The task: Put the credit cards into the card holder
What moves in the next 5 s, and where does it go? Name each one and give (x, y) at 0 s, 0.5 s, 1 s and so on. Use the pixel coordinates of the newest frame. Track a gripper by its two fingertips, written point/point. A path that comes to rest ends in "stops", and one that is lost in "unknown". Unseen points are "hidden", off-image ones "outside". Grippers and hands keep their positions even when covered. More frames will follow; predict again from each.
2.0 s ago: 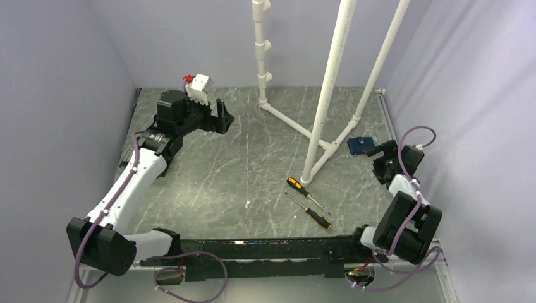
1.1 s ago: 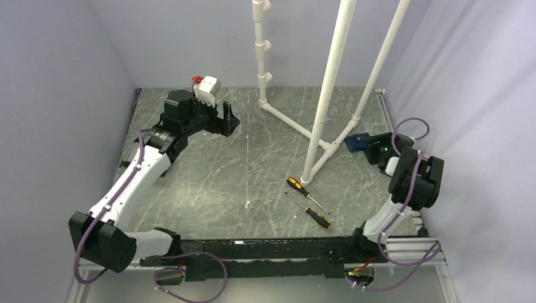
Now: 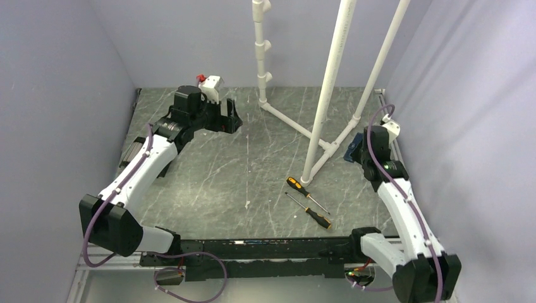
blue card holder: (355, 148) (321, 141) (281, 132) (274, 131) (271, 133) (270, 138) (275, 133) (275, 134) (278, 135) (270, 141) (258, 147)
robot's left gripper: (221, 118)/(242, 122) (251, 125)/(263, 123) (268, 132)/(275, 130) (265, 135)/(272, 134) (262, 137)/(271, 136) (264, 140)/(264, 140) (256, 138)/(264, 136) (261, 131)/(274, 130) (261, 139)/(268, 138) (263, 140)/(263, 140) (259, 140)/(259, 140)
robot's right gripper: (358, 150)/(359, 151) (325, 131)/(326, 131) (284, 131)/(284, 131) (276, 132)/(277, 132) (273, 134)/(274, 134) (272, 139)/(272, 139) (279, 133)/(280, 133) (278, 134)/(278, 134) (283, 134)/(283, 134) (281, 133)/(287, 135) (323, 137)/(336, 144)

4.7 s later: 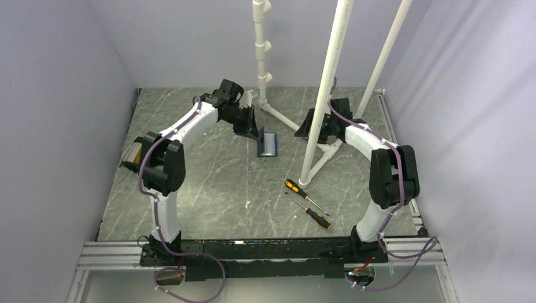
blue card holder: (266, 143) (257, 153) (251, 164) (240, 169) (234, 172) (231, 173) (234, 172) (233, 172) (237, 173) (242, 176) (248, 183)
robot's left gripper: (260, 138)/(260, 138) (251, 152)/(251, 152) (231, 180)/(231, 180) (226, 179)/(226, 179) (222, 181)/(222, 181) (222, 181)/(222, 181) (221, 180)/(221, 180) (207, 188)/(209, 188) (211, 169)/(229, 163) (221, 180)/(236, 173) (228, 184)/(236, 181)
robot's right gripper: (296, 134)/(307, 139) (337, 146)/(351, 154) (324, 185)/(336, 188) (281, 193)/(291, 187) (239, 184)/(252, 174) (230, 182)/(242, 170) (241, 172)/(243, 170) (248, 173)/(249, 173) (252, 175)/(252, 175) (258, 173)/(258, 173) (264, 188)/(264, 188)

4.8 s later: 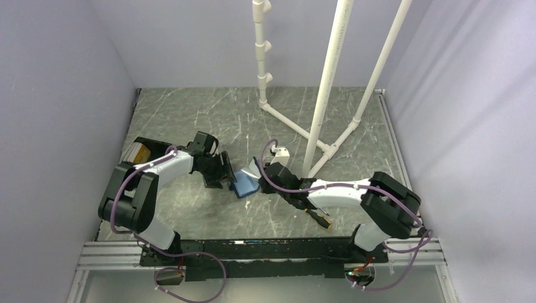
blue card holder: (247, 180) (250, 188) (249, 190) (249, 191) (250, 192) (250, 192) (249, 192) (245, 190) stops
robot's left gripper: (223, 186)/(236, 180) (236, 184)/(238, 183) (238, 183)/(238, 183) (238, 183)/(238, 183) (238, 183)/(238, 183) (238, 183)/(238, 183) (234, 181)/(237, 180) (238, 172)/(241, 171) (238, 191)/(238, 191) stops
robot's right gripper: (260, 180)/(260, 180) (263, 188)/(265, 188) (256, 194)/(270, 185) (245, 196)/(258, 182) (249, 191)/(262, 179) (246, 192)/(260, 180) (254, 185)/(256, 184) (251, 182)/(252, 182) (249, 183)/(260, 181) (246, 190)/(259, 181) (238, 194)/(238, 194)

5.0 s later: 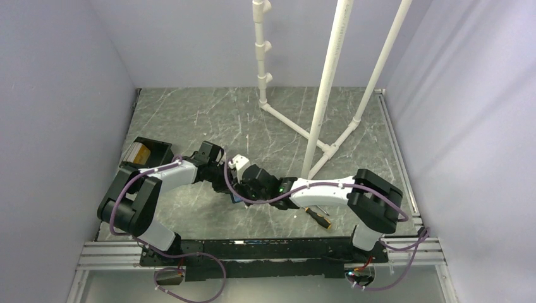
robot's left gripper: (239, 191)/(239, 191) (239, 191)/(239, 191) (238, 191)/(238, 191) (237, 191)/(237, 191) (237, 191)/(237, 191) (236, 192)/(236, 192) (235, 192)/(235, 192) (235, 191)/(235, 191) (234, 191)/(234, 191) (230, 189)/(231, 189) (213, 174)/(227, 170)
robot's right gripper: (238, 194)/(238, 194) (244, 190)/(244, 190) (258, 172)/(258, 172) (259, 182)/(260, 182) (264, 186)/(264, 186) (264, 187)/(265, 186) (242, 185)/(243, 184) (257, 185)/(257, 184) (265, 183)/(265, 182) (266, 184)/(267, 184) (253, 176)/(258, 174)

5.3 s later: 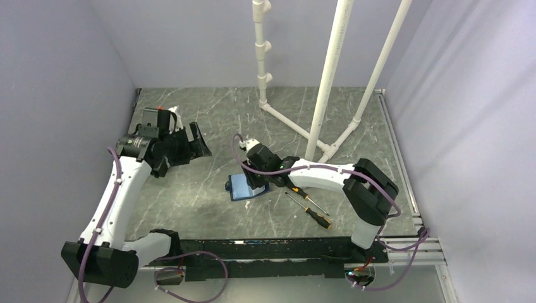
robot's left gripper: (190, 161)/(211, 153) (227, 181)/(232, 178) (244, 186)/(244, 186) (243, 186)/(243, 186) (235, 187)/(235, 187) (227, 173)/(234, 170) (164, 162)/(188, 152) (122, 151)/(149, 147) (121, 147)/(145, 148) (123, 156)/(145, 158) (123, 156)/(142, 157)
robot's right gripper: (248, 183)/(254, 179) (247, 187)/(248, 187) (254, 188)/(254, 187) (263, 187)/(263, 187) (272, 185)/(272, 185) (256, 178)/(260, 176) (244, 181)/(249, 178) (243, 192)/(248, 188) (241, 191)/(246, 186) stops

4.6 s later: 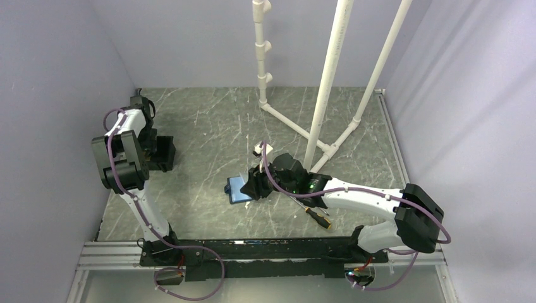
orange credit card: hidden hidden hidden hidden hidden hidden (181, 111) (194, 115) (204, 123) hidden hidden
robot's left gripper: (123, 156)/(144, 158) (123, 156)/(142, 157) (126, 155)/(139, 156) (130, 156)/(136, 156) (133, 156)/(136, 156) (139, 154)/(139, 154) (170, 121)/(170, 121) (196, 119)/(196, 119) (202, 131)/(202, 131) (211, 143)/(214, 142) (208, 183)/(213, 177)
robot's right gripper: (241, 190)/(247, 184) (240, 190)/(246, 184) (240, 190)/(246, 184) (240, 191)/(246, 184) (240, 191)/(247, 184) (239, 191)/(247, 184) (237, 188)/(246, 180) (216, 140)/(229, 127) (212, 130)/(217, 125) (224, 145)/(224, 145) (238, 200)/(238, 200)

